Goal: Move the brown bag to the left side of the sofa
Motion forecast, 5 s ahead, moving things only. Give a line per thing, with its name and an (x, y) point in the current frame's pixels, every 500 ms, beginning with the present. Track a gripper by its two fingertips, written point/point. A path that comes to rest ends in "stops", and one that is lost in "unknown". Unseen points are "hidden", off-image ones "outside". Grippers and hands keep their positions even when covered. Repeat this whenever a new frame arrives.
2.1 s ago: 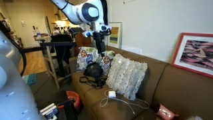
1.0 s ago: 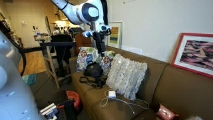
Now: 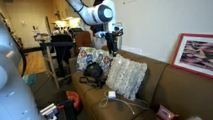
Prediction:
gripper: (115, 56)/(111, 54) (129, 56)/(124, 54) (141, 64)/(136, 61) (151, 76)/(146, 71) (150, 84)/(146, 77) (137, 98)/(135, 90) (136, 103)/(134, 95) (152, 91)/(149, 84) (168, 98)/(163, 89) (178, 109)/(172, 98) (162, 115)/(158, 105)

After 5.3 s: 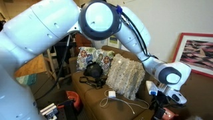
gripper: outside/(150, 111) (145, 118)/(143, 109) (147, 104)/(144, 96) (158, 94)/(154, 86) (176, 112)/(171, 103) (179, 119)/(173, 108) outside/(165, 119) outside outside outside outside

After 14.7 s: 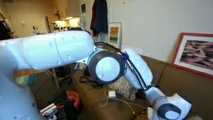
small brown bag: hidden (150, 118) (148, 115) (145, 111) (142, 109) (141, 109) (140, 112) stops
gripper: outside outside outside (148, 118)/(148, 116) (144, 114)/(143, 112) (142, 114)/(141, 113) (142, 117)/(140, 113) (143, 118)/(140, 111) (148, 114)/(145, 106) (153, 105)/(149, 97) (155, 97)/(151, 89)

